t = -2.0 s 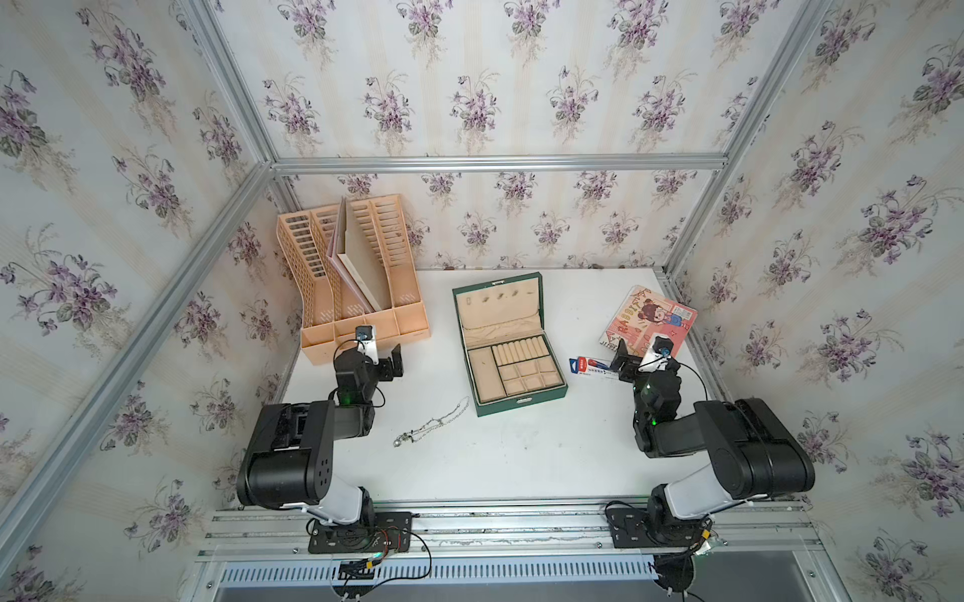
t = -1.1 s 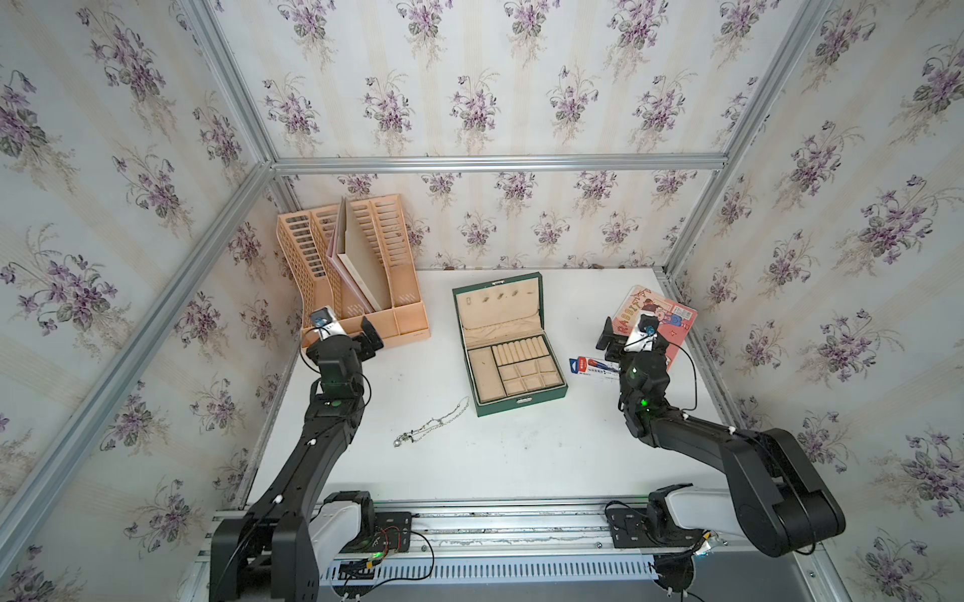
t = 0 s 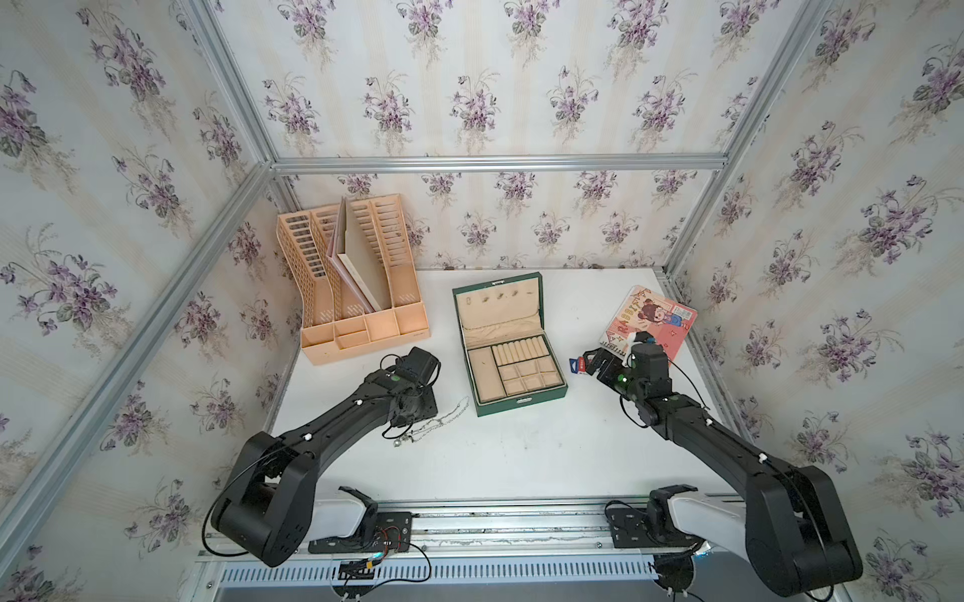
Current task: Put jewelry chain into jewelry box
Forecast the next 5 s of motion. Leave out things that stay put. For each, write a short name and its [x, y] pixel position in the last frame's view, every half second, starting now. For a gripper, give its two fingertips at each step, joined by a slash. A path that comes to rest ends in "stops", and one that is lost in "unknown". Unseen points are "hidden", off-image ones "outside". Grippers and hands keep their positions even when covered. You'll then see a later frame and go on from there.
silver jewelry chain: [431, 426] [431, 426] [431, 426] [431, 426] [431, 426] [431, 426] [431, 426] [431, 426] [430, 420] [427, 407] [424, 401]
robot's left gripper: [412, 415]/[429, 410] [388, 439]/[400, 434] [391, 449]/[402, 444] [395, 448]/[400, 446] [395, 441]/[396, 441] [385, 448]/[397, 440] [387, 445]/[395, 439] [390, 442]/[393, 440] [388, 421]/[392, 418] [401, 371]/[406, 370] [420, 353]/[421, 353]
robot's right gripper: [585, 355]/[611, 372] [568, 356]/[598, 367] [563, 356]/[593, 366] [564, 355]/[595, 365] [564, 354]/[595, 365] [564, 355]/[595, 365] [563, 356]/[595, 367] [564, 355]/[595, 366] [563, 353]/[594, 363] [490, 379]/[519, 357] [476, 383]/[500, 353]

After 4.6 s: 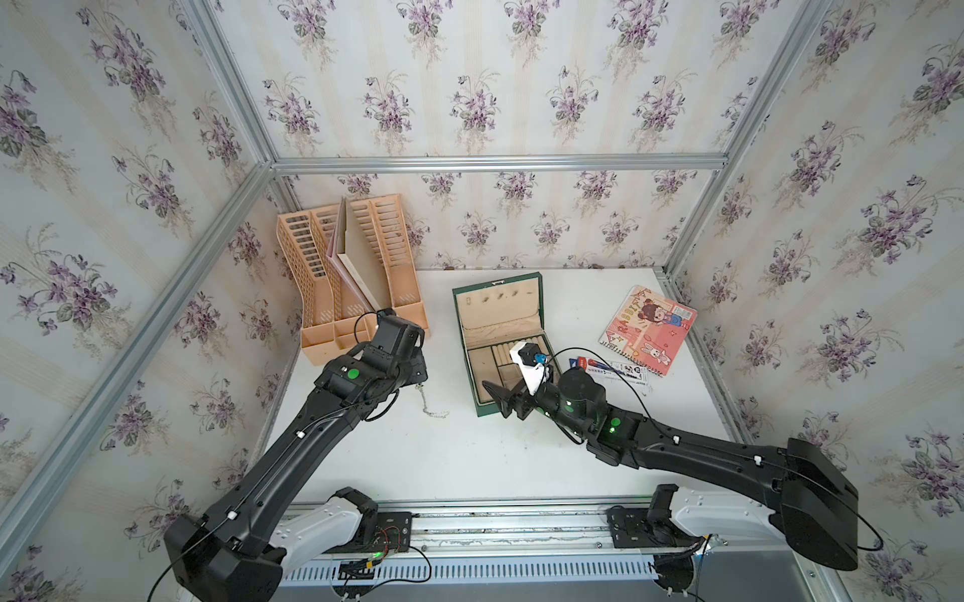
robot's left gripper: [408, 364]/[413, 363] [417, 356]/[418, 356] [386, 391]/[393, 387] [403, 400]/[409, 397] [407, 400]/[408, 399] [403, 379]/[405, 378] [413, 351]/[413, 350] [391, 396]/[405, 387] [397, 393]/[405, 384] stops
robot's right gripper: [484, 382]/[510, 356] [472, 377]/[497, 348] [484, 380]/[513, 360] [493, 381]/[523, 362] [495, 379]/[525, 360] [500, 375]/[531, 356] stops

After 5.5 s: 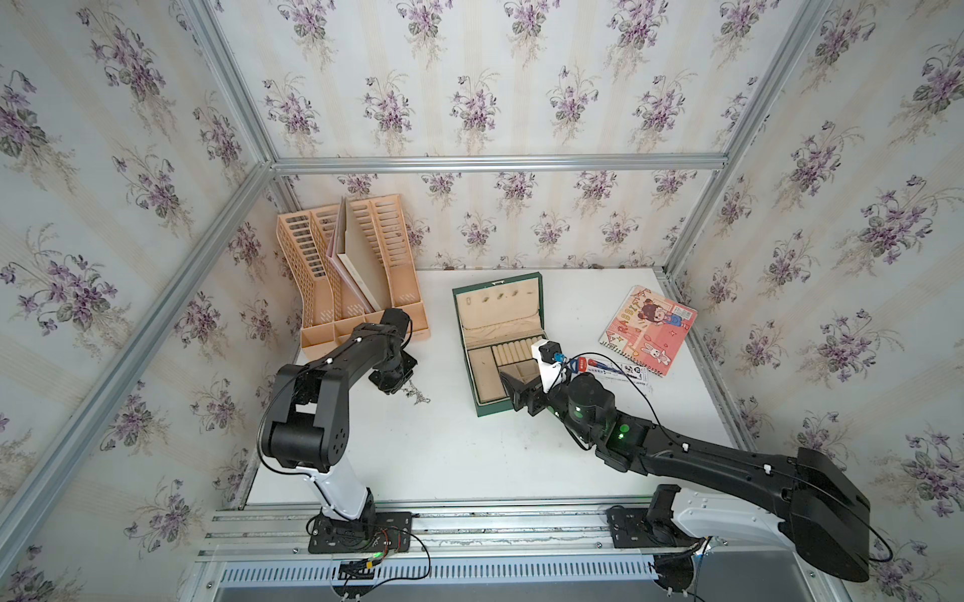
silver jewelry chain: [414, 393] [414, 392] [413, 391] [408, 390] [410, 390] [411, 390] [419, 395] [437, 404] [455, 410] [496, 416] [519, 404]
robot's left gripper: [399, 387]/[403, 383] [400, 377]/[405, 372] [402, 371]/[407, 367] [402, 370]/[407, 366] [405, 371]/[410, 366] [407, 373]/[412, 368] [408, 373]/[413, 369] [404, 375]/[427, 358] [413, 372]/[433, 362] [451, 374]/[467, 379] [481, 370]/[493, 383]
robot's right gripper: [502, 373]/[533, 355] [491, 388]/[516, 365] [443, 390]/[462, 363] [410, 389]/[427, 365] [400, 384]/[412, 368] [400, 378]/[408, 367] [408, 376]/[409, 374] [429, 390]/[430, 387] [443, 387]/[445, 384] [480, 378]/[481, 375] [510, 378]/[511, 375]

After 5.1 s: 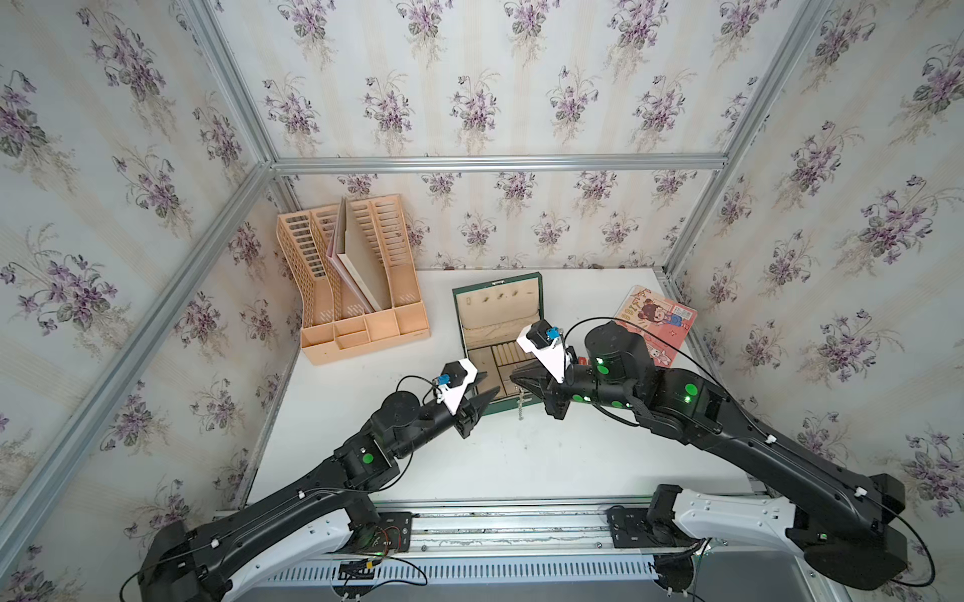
robot's left gripper: [488, 375]/[500, 388] [506, 375]/[515, 388] [512, 375]/[521, 389] [511, 375]/[521, 390] [510, 375]/[521, 392] [510, 379]/[516, 388] [511, 383]/[512, 385] [505, 381]/[513, 394] [506, 378]/[513, 390] [511, 374]/[519, 385] [513, 374]/[521, 387]

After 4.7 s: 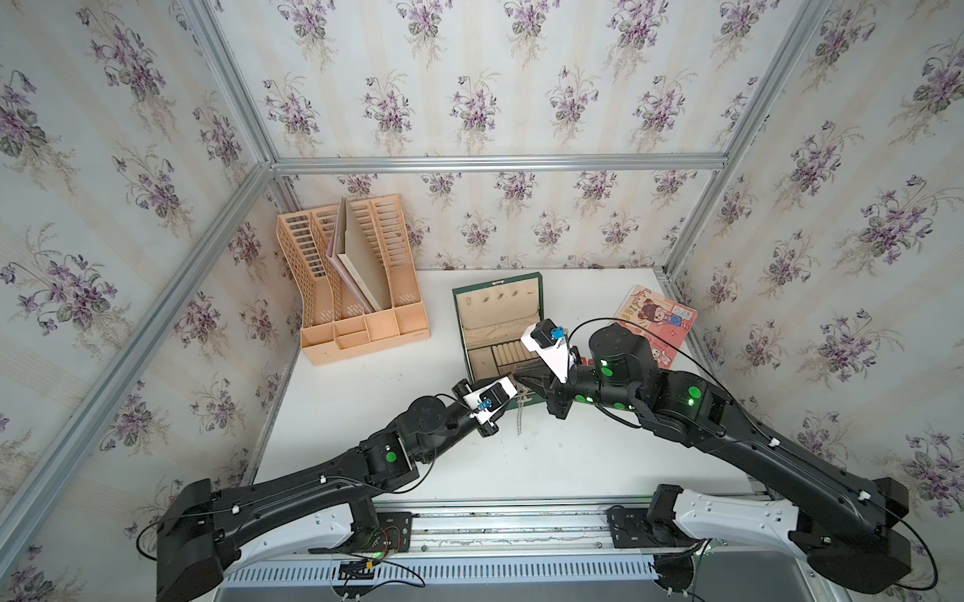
silver jewelry chain: [520, 411] [520, 411] [520, 409] [518, 407] [511, 406] [498, 403] [471, 405] hidden [446, 400] [446, 396] hidden
green jewelry box: [509, 345] [509, 345] [509, 345] [509, 345] [509, 345] [509, 345] [509, 345] [509, 345] [509, 350] [512, 365] [514, 370]
robot's left gripper: [512, 375]/[519, 386] [513, 375]/[522, 389] [513, 376]/[522, 389] [515, 375]/[520, 383] [516, 379]/[517, 380] [496, 368]/[497, 370] [457, 350]/[458, 351] [429, 360]/[430, 360] stops
robot's right gripper: [515, 375]/[516, 372] [515, 375]/[516, 372] [515, 375]/[516, 372] [515, 375]/[517, 372] [516, 377]/[517, 374] [523, 367]/[545, 347] [565, 338]/[585, 342] [549, 356]/[563, 356] [553, 366]/[555, 366] [557, 395]/[560, 395] [538, 355]/[560, 359]

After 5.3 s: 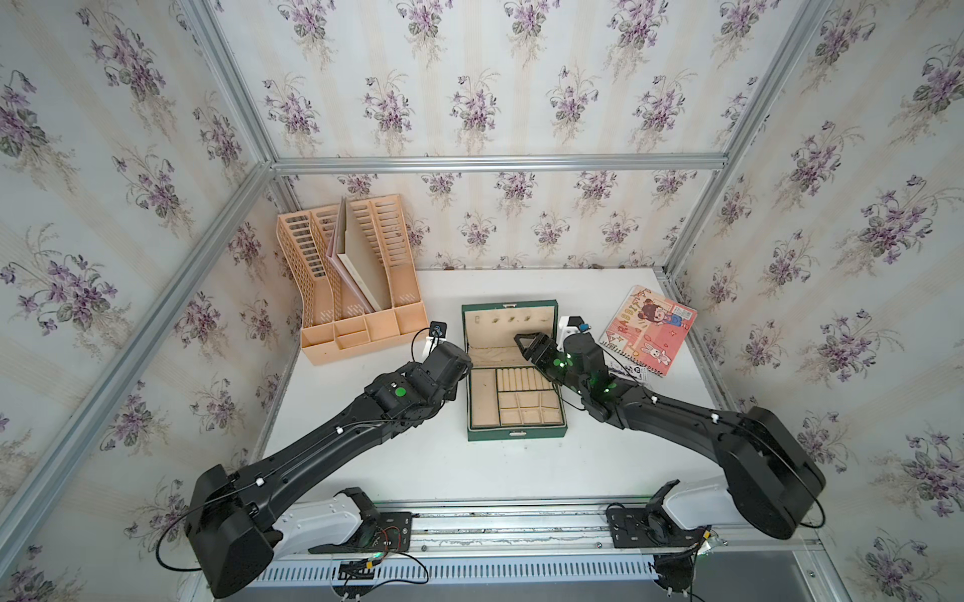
robot's right gripper: [517, 337]/[531, 351] [508, 318]/[508, 335] [499, 315]/[499, 328] [495, 322]/[494, 331] [495, 318]/[494, 330] [491, 319]/[492, 331] [494, 315]/[493, 330] [492, 316]/[492, 329] [490, 321]/[491, 331] [489, 324]/[489, 336] [495, 304]/[504, 318]

